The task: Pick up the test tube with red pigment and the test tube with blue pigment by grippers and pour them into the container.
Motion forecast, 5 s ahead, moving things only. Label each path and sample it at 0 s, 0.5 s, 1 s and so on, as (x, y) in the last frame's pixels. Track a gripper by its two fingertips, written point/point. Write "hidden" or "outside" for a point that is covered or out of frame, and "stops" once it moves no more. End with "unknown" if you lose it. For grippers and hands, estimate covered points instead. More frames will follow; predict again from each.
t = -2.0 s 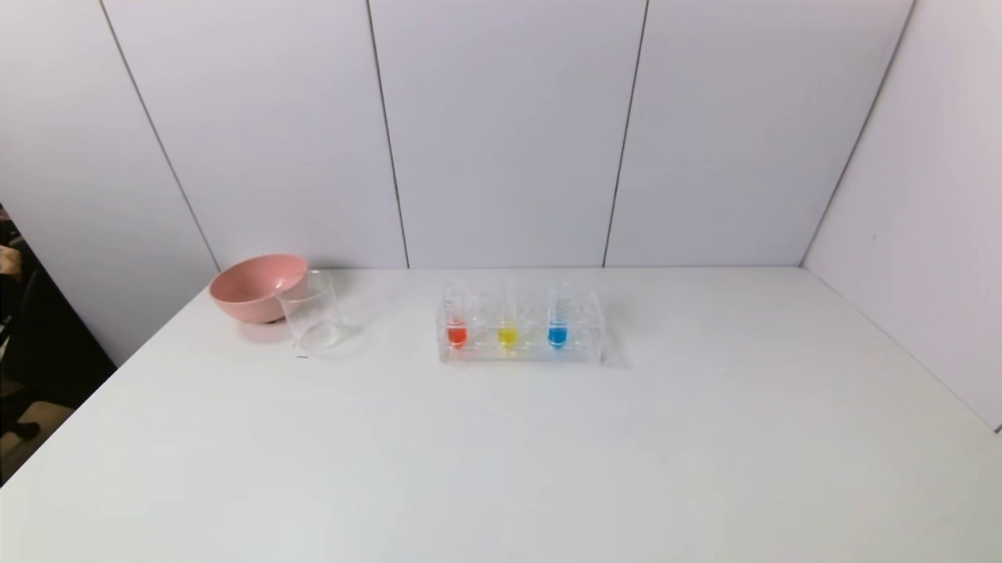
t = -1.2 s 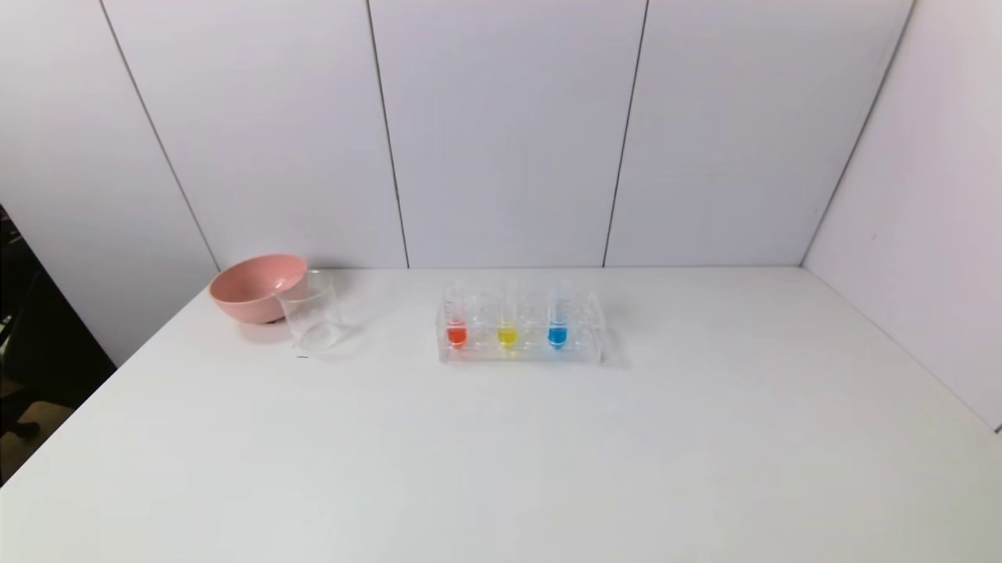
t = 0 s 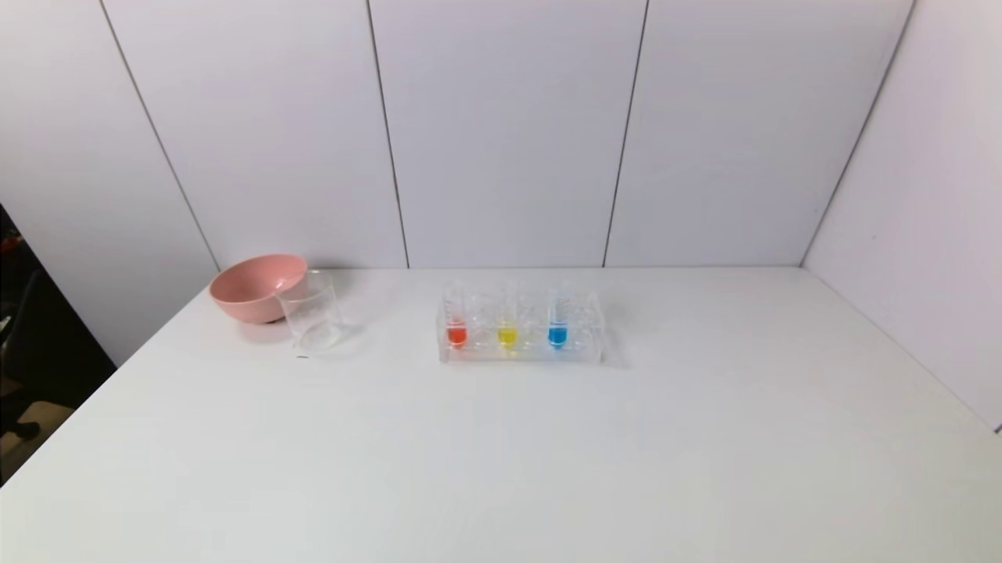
robot's left gripper: outside outside outside/(11, 374) (45, 247)/(146, 258) (167, 189)/(248, 195) (250, 169)/(316, 176) (316, 188)/(364, 202) (359, 209)/(387, 235) (388, 223)/(398, 263) (412, 245)/(410, 290) (434, 253)/(432, 294)

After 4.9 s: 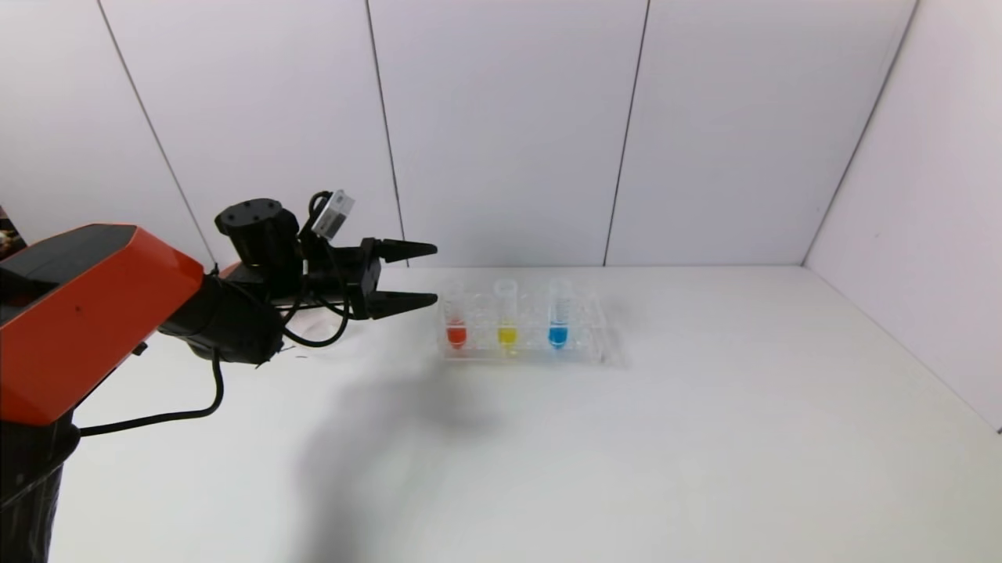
test tube with red pigment: (456, 316) (456, 316) (456, 316) (456, 316) (456, 316) (455, 316) (454, 316) (453, 309) (450, 288) (447, 266) (442, 245)
robot's left gripper: (432, 252)/(430, 293) (448, 258)/(447, 296) (455, 269)/(454, 305) (461, 277)/(460, 312) (465, 283)/(464, 317) (467, 291)/(467, 307) (468, 295)/(467, 303) (468, 292)/(467, 300) (466, 272)/(465, 280) (463, 245)/(462, 252) (452, 216)/(456, 220)

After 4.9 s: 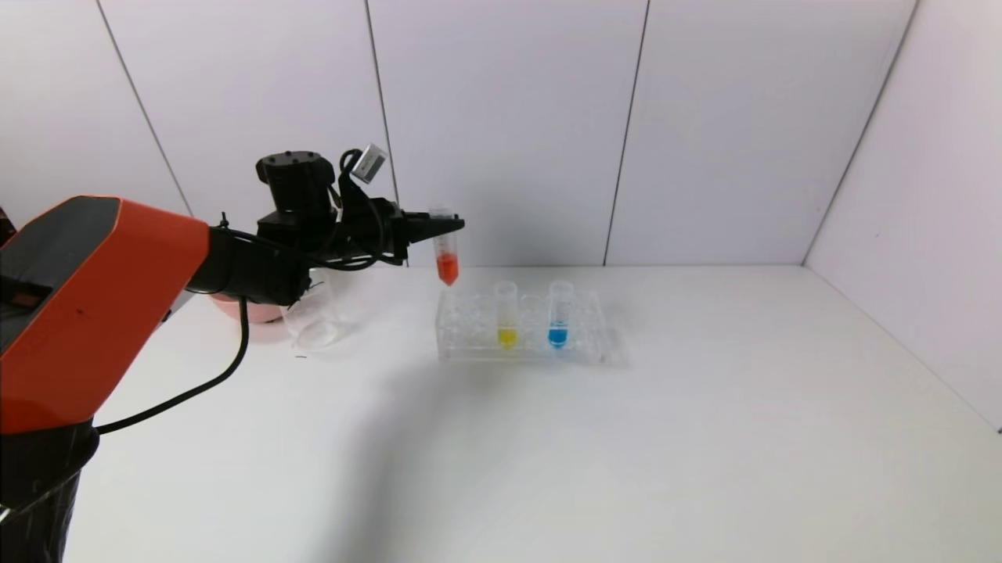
test tube with red pigment: (445, 247) (425, 232) (406, 221) (380, 212) (337, 199) (289, 189) (251, 190) (241, 196) (234, 201) (232, 211) (228, 223)
robot's left gripper: (454, 219)/(458, 222) (434, 208)/(442, 211) (410, 194)/(421, 197) (384, 188)/(397, 189) (340, 168)/(354, 168) (285, 161)/(299, 160) (242, 162)/(256, 161) (232, 168)/(247, 167) (229, 175)/(243, 174) (222, 180)/(237, 179) (221, 196)/(236, 195)

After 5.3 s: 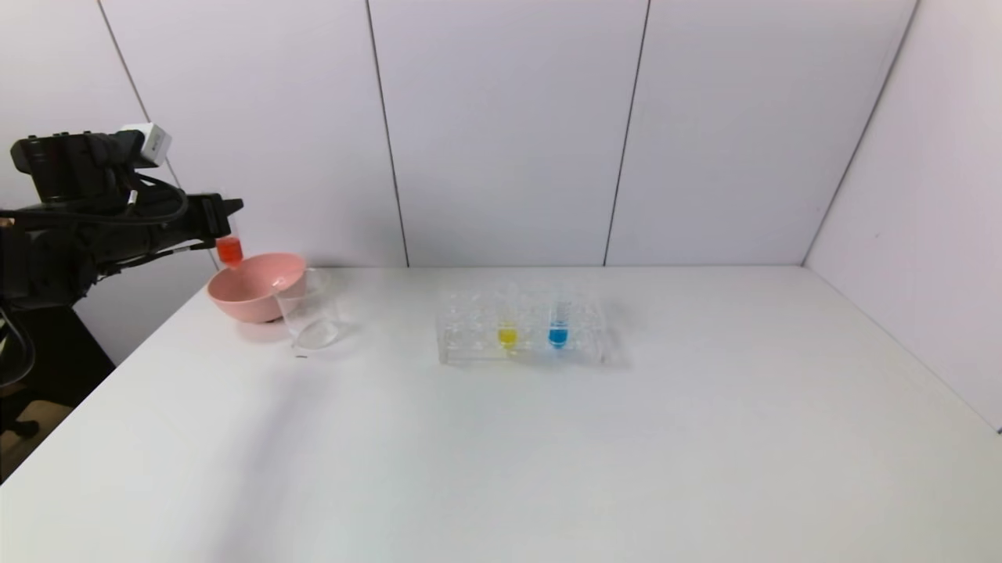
test tube with red pigment: (225, 230) (235, 246) (236, 252) (234, 255) (232, 258) (229, 260) (225, 260) (219, 263) (215, 267) (224, 272) (221, 273)
robot's left gripper: (221, 204)/(235, 203) (231, 222)/(246, 222) (236, 227)/(250, 228) (247, 237)/(259, 238) (240, 239)/(253, 241) (238, 238)/(250, 243) (237, 236)/(248, 242) (236, 242)/(244, 250) (235, 247)/(242, 256) (245, 255)/(248, 265) (242, 258)/(246, 269)

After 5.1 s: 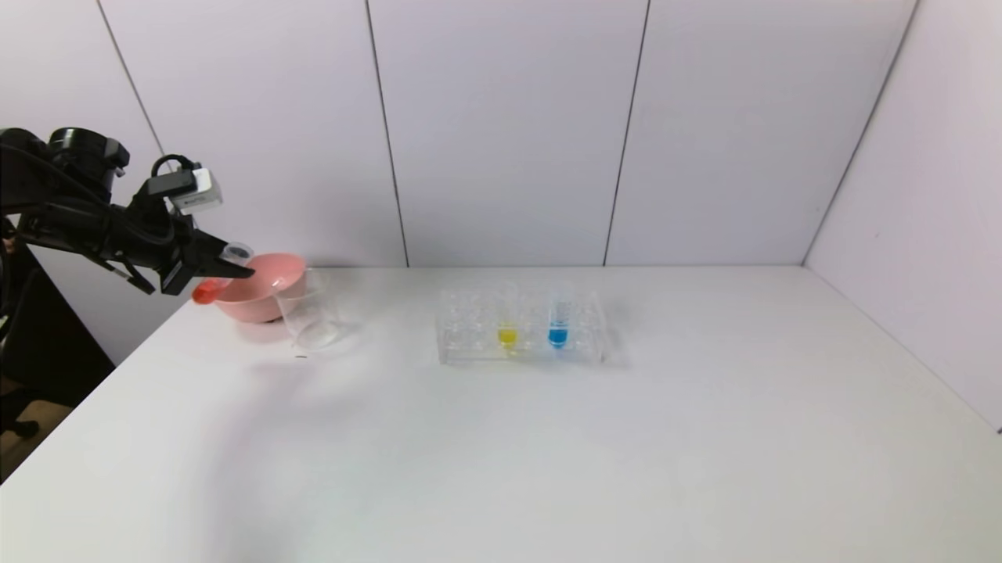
test tube with red pigment: (221, 274) (215, 276) (225, 272) (234, 274) stops
robot's left gripper: (243, 258)/(246, 270) (239, 264)/(242, 275) (246, 260)/(249, 272) (259, 262)/(261, 274) (263, 265)/(264, 277) stops

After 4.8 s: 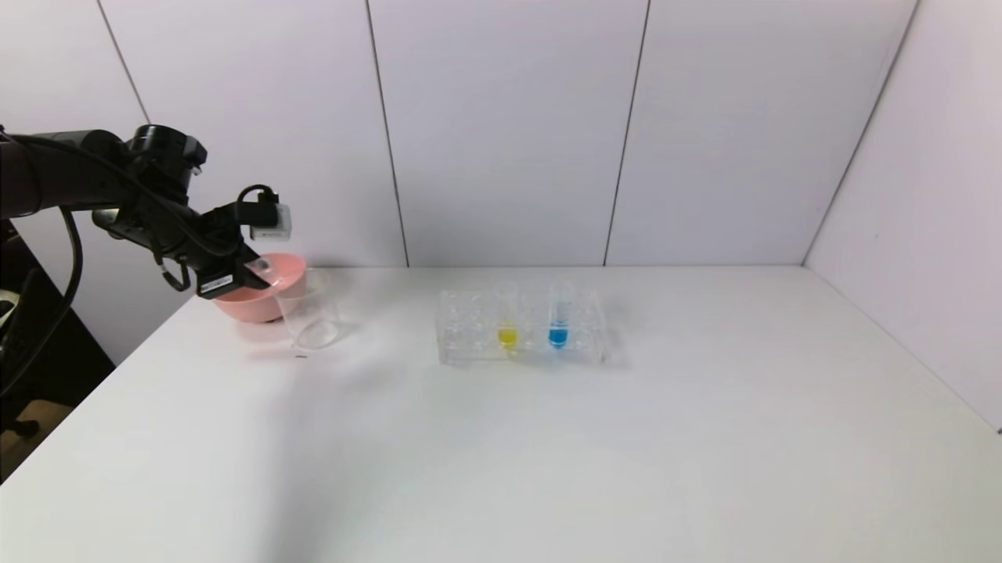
test tube with red pigment: (236, 275) (234, 271) (233, 266) (232, 264) (232, 262) (232, 261) (232, 260) (230, 257) stops

